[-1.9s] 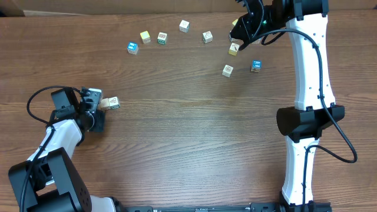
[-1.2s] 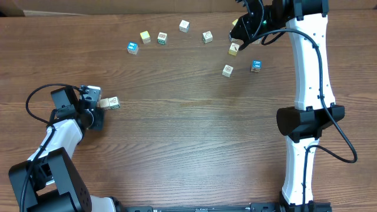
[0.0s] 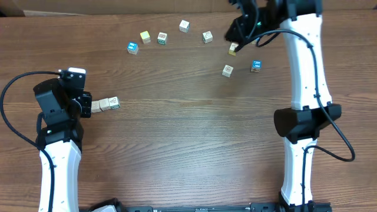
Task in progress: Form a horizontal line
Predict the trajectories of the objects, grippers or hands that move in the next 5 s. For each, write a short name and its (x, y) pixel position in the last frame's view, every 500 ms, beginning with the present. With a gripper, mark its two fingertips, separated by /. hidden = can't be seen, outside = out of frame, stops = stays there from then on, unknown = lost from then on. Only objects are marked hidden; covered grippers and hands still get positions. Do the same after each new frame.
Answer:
robot's left gripper: (75, 92)/(75, 92) (35, 98)/(35, 98) (33, 95)/(33, 95) (38, 93)/(38, 93) stops
robot's right gripper: (225, 39)/(225, 39) (162, 85)/(162, 85) (122, 81)/(122, 81) (128, 92)/(128, 92) (122, 97)/(122, 97) (123, 98)/(123, 98) (123, 98)/(123, 98) (122, 99)/(122, 99) stops

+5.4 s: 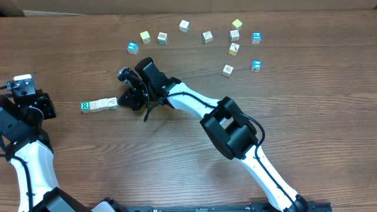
robot's left gripper: (40, 92)/(40, 92) (40, 92)/(40, 92) (42, 94)/(42, 94) (65, 92)/(65, 92) (78, 63)/(78, 63) (85, 71)/(89, 71) (81, 66)/(89, 67) (72, 54)/(108, 62) (79, 56)/(112, 63) stops
robot's right gripper: (120, 101)/(120, 101) (119, 102)/(119, 102) (129, 70)/(129, 70) (165, 61)/(165, 61) (257, 27)/(257, 27) (296, 35)/(297, 35) (310, 86)/(310, 86) (285, 116)/(314, 127) (279, 120)/(306, 131) (273, 117)/(301, 122) (274, 143)/(306, 139)

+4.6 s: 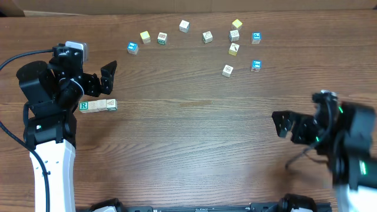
robot's left gripper: (80, 56)/(113, 63) (80, 55)/(113, 62) (82, 58)/(114, 65) (94, 63)/(122, 67) (98, 67)/(125, 69) (93, 87)/(127, 89) (98, 124)/(127, 121) (87, 125)/(116, 118) (85, 130)/(113, 121) stops
robot's right gripper: (275, 117)/(305, 120) (275, 142)/(306, 138) (269, 151)/(298, 152) (267, 155)/(295, 156) stops

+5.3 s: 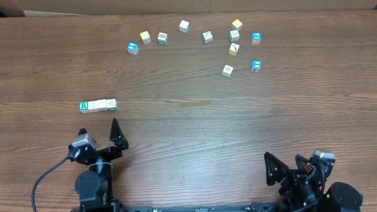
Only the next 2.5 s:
robot's right gripper: (268, 154)/(296, 155) (271, 121)/(299, 119) (261, 122)/(289, 115) stops

